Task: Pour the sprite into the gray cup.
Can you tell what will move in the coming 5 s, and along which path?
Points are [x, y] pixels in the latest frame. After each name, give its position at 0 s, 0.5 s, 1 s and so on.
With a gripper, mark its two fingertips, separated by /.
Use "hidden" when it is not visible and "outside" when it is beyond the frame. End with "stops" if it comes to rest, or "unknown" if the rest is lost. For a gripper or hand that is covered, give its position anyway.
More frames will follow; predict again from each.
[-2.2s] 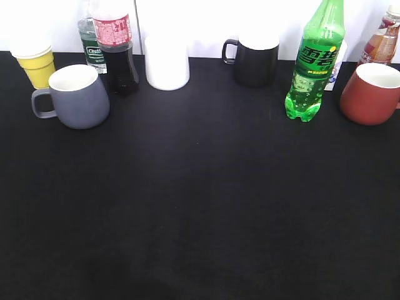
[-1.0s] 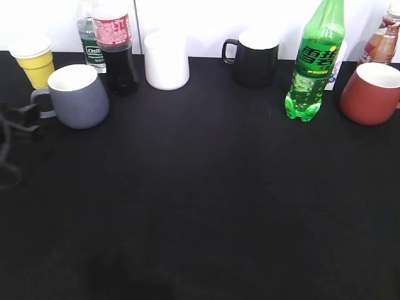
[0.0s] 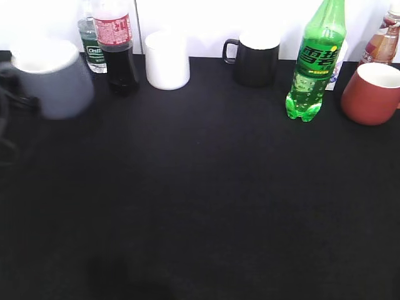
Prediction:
gray mug: [53, 79] [80, 103] [98, 119] [98, 119] [101, 125] [107, 137] [113, 149] [115, 153] stops
green Sprite bottle: [316, 59] [316, 59] [316, 59] [316, 59] [297, 60] [244, 61] [195, 61] [193, 54] [192, 46] [192, 42] [192, 39]
robot's left gripper: [20, 72]/[24, 73] [59, 89]/[63, 91] [71, 96]/[75, 98] [71, 96]/[75, 98] [71, 99]/[75, 101] [80, 107]/[84, 109] [92, 120]/[96, 122] [96, 126]/[99, 128] [97, 122]/[100, 125] stops
robot's right gripper: outside outside [321, 91]/[359, 92] [288, 79]/[325, 78] [286, 79]/[309, 74] [225, 83]/[240, 60] [212, 74]/[217, 46] [212, 49]/[214, 20] [217, 32]/[219, 2] [218, 26]/outside [218, 25]/outside

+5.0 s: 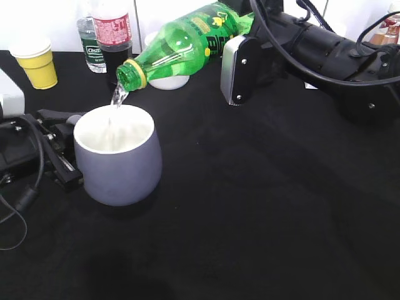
gray mug: [116, 155] [114, 150] [78, 122] [60, 88] [64, 88] stops
green Sprite bottle: [192, 41] [192, 18] [238, 16] [240, 17] [270, 17] [320, 29] [312, 56] [309, 58] stops
robot's left gripper: [97, 120]/[101, 123] [95, 117]/[98, 120] [46, 110]/[50, 111] [35, 83]/[39, 83] [21, 91]/[37, 92] outside/[12, 96] outside/[8, 98] outside/[7, 120] outside outside outside
robot's right gripper: [218, 25]/outside [206, 37]/[216, 7] [209, 31]/[230, 23] [211, 33]/[232, 25] [214, 33]/[235, 26] [291, 48]/[313, 47] [281, 80]/[307, 77] [298, 105]/[333, 101] outside outside outside

